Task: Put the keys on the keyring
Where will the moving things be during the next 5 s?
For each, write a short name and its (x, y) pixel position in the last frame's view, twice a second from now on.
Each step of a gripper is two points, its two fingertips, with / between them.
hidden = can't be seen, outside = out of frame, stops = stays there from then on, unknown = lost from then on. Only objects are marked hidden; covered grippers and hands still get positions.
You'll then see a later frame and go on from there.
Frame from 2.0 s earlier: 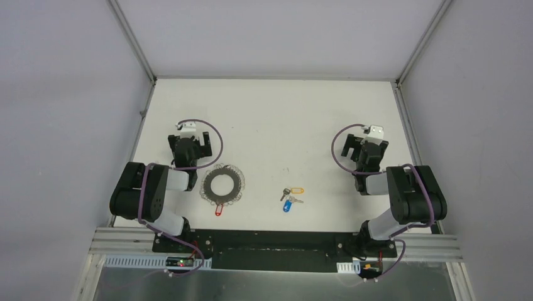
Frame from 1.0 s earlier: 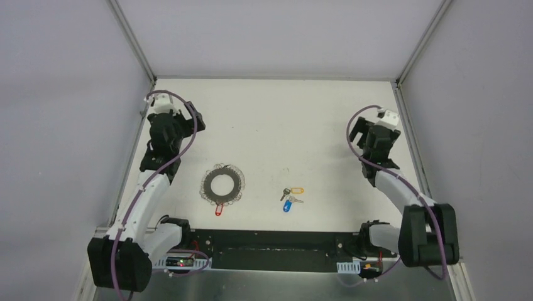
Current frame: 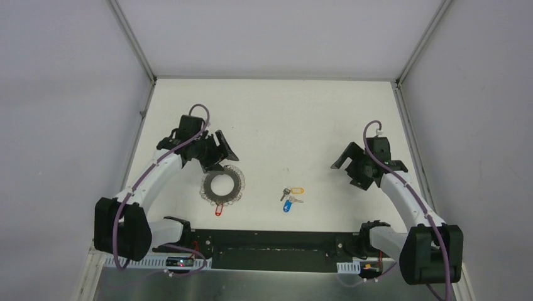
robot's left gripper: (225, 166)/(238, 159) (223, 174)/(239, 169) (243, 175)/(260, 173) (250, 164)/(266, 161) (227, 173)/(238, 163) (218, 179)/(230, 169) (207, 182)/(221, 172) (210, 186)/(223, 177) (216, 186)/(229, 177) (224, 185)/(237, 178) (213, 174)/(228, 168)
robot's right gripper: (333, 166)/(350, 181) (331, 164)/(348, 178) (327, 166)/(345, 179) (320, 160)/(336, 172) (292, 159)/(310, 166) (274, 162)/(292, 166) (270, 171)/(286, 174) (272, 173)/(284, 176) (270, 175)/(281, 179) stops

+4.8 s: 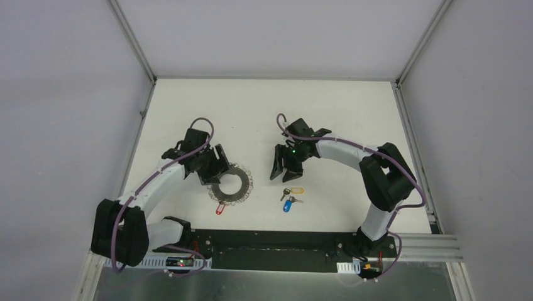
large metal keyring disc: (230, 184) (230, 184) (230, 184) (243, 187) (248, 186) (253, 186) (257, 185) (257, 185) (257, 185) (257, 185) (251, 187)
key with red tag: (221, 208) (221, 208) (221, 208) (230, 210) (241, 211) (252, 212) (261, 212) stops
key with black tag: (231, 165) (231, 165) hidden (238, 169) (240, 169) (242, 170) (243, 170) (243, 170) (243, 170) (243, 170) (237, 172)
robot's left gripper: (221, 179)/(234, 172) (198, 182)/(214, 174) (193, 190)/(207, 180) (202, 191)/(214, 182) (210, 188)/(221, 181) (215, 176)/(226, 171) (209, 172)/(222, 170) stops
robot's right gripper: (271, 178)/(282, 181) (247, 176)/(260, 173) (232, 186)/(232, 186) (252, 187)/(252, 187) (256, 180)/(259, 179) (240, 160)/(245, 159) (241, 163)/(245, 162) (243, 165)/(247, 165) (243, 169)/(247, 168) (244, 169)/(244, 169) (237, 173)/(237, 173)

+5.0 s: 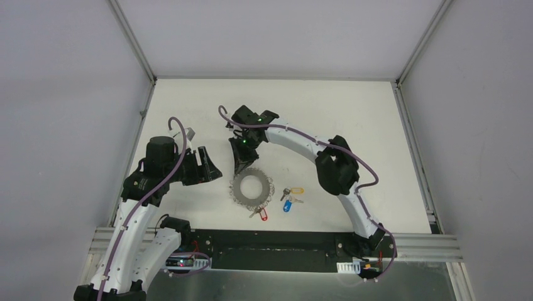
large metal keyring disc: (251, 187) (247, 188) (240, 188) (248, 182) stops
key with red tag: (260, 214) (245, 210) (226, 205) (229, 195) (231, 188) (229, 188) (227, 189) (227, 189) (227, 189) hidden hidden
key with black tag: (236, 172) (238, 174) (240, 173) (254, 164) (262, 159) hidden hidden hidden hidden hidden hidden
robot's left gripper: (208, 173)/(221, 172) (207, 172)/(220, 172) (207, 172)/(220, 172) (208, 173)/(221, 172) (209, 174)/(222, 173) (210, 177)/(223, 173) (223, 193)/(235, 188) (225, 193)/(234, 188) (226, 191)/(236, 186) (230, 195)/(240, 190) (233, 196)/(242, 191)
robot's right gripper: (237, 172)/(237, 172) (237, 169)/(237, 169) (239, 172)/(239, 172) (257, 158)/(257, 158) (264, 162)/(275, 162) (271, 173)/(283, 174) (262, 183)/(272, 183) (259, 190)/(268, 189) (260, 184)/(267, 184) (261, 183)/(273, 180) (269, 186)/(280, 181)

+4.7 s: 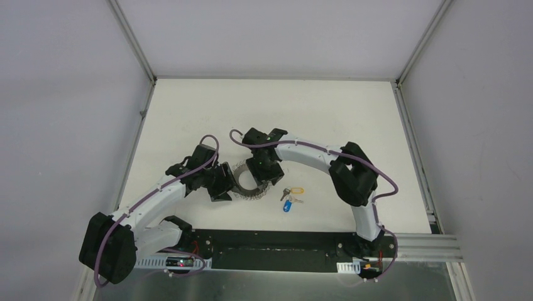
robot's right gripper: (261, 188)/(273, 183) (276, 181)/(285, 177) (274, 179)/(282, 180) (265, 186)/(268, 185) (264, 191)/(267, 190) (263, 192)/(268, 191) (264, 188)/(268, 187) (261, 180)/(273, 178) (260, 161)/(268, 161) (267, 173)/(269, 173) (270, 185)/(272, 185)

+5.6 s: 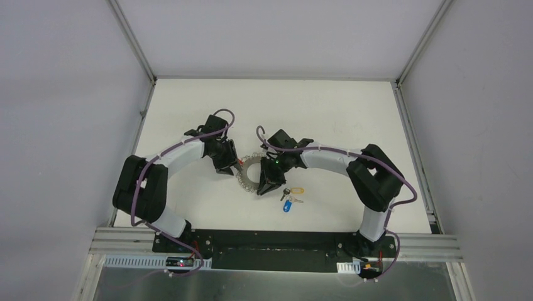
robot's left gripper: (235, 172)/(242, 169) (245, 186)/(250, 183) (253, 188)/(257, 186) (253, 192)/(256, 190) (245, 193)/(249, 191) (237, 190)/(242, 189) (242, 189)/(248, 188) (251, 183)/(256, 183) (253, 186)/(258, 185) (245, 177)/(252, 177) (249, 182)/(254, 182)
robot's right gripper: (258, 192)/(260, 193) (270, 177)/(276, 179) (276, 178)/(280, 179) (277, 179)/(278, 180) (274, 187)/(274, 187) stops

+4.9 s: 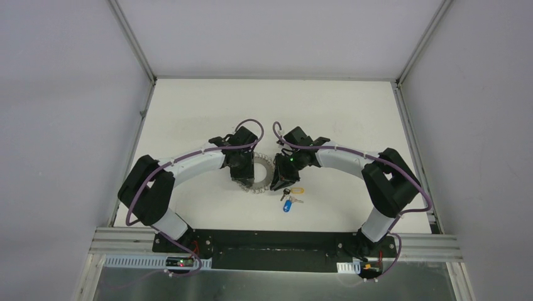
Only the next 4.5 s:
robot's left gripper: (248, 181)/(253, 181) (253, 184)/(257, 185) (244, 183)/(249, 182) (228, 172)/(235, 168) (230, 174)/(236, 169) (230, 176)/(237, 172) (234, 180)/(240, 177) stops
robot's right gripper: (271, 188)/(273, 189) (271, 189)/(274, 190) (261, 196)/(264, 195) (262, 204)/(268, 200) (261, 195)/(264, 194) (264, 186)/(267, 185) (263, 180)/(267, 179) (254, 195)/(262, 192) (256, 193)/(266, 190) (257, 187)/(262, 185)

